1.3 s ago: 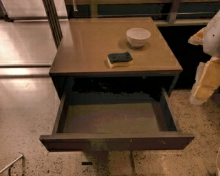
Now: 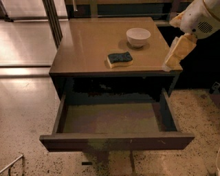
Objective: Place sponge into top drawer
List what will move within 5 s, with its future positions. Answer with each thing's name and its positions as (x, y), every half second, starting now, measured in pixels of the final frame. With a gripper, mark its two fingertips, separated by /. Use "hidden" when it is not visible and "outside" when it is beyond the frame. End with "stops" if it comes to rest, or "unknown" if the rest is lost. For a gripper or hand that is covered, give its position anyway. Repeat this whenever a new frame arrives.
yellow sponge with dark green scouring pad: (120, 59) (120, 59) (120, 59) (120, 59) (120, 59) (120, 59) (120, 59) (120, 59) (120, 59) (120, 60) (125, 59)
robot gripper with yellow fingers: (166, 69)/(170, 23) (150, 63)/(158, 21) (134, 63)/(145, 24) (126, 63)/(137, 27) (119, 63)/(131, 30) (115, 64)/(127, 34) (113, 66)/(125, 38) (113, 68)/(124, 42) (113, 70)/(122, 47) (114, 66)/(121, 52) (120, 65)/(124, 52)

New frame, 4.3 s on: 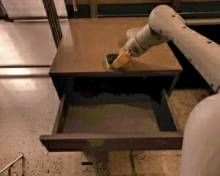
yellow sponge with dark green scouring pad: (118, 61) (123, 60) (128, 60) (129, 61) (129, 68) (128, 79) (126, 96) (126, 105) (126, 110) stops
robot gripper with yellow fingers: (113, 67)/(120, 52) (118, 65)/(123, 52) (123, 66)/(126, 52) (125, 68)/(127, 53) (125, 74)/(127, 58) (124, 86)/(125, 69) (123, 102)/(124, 86) (123, 110)/(124, 96) (123, 115)/(124, 101) stops

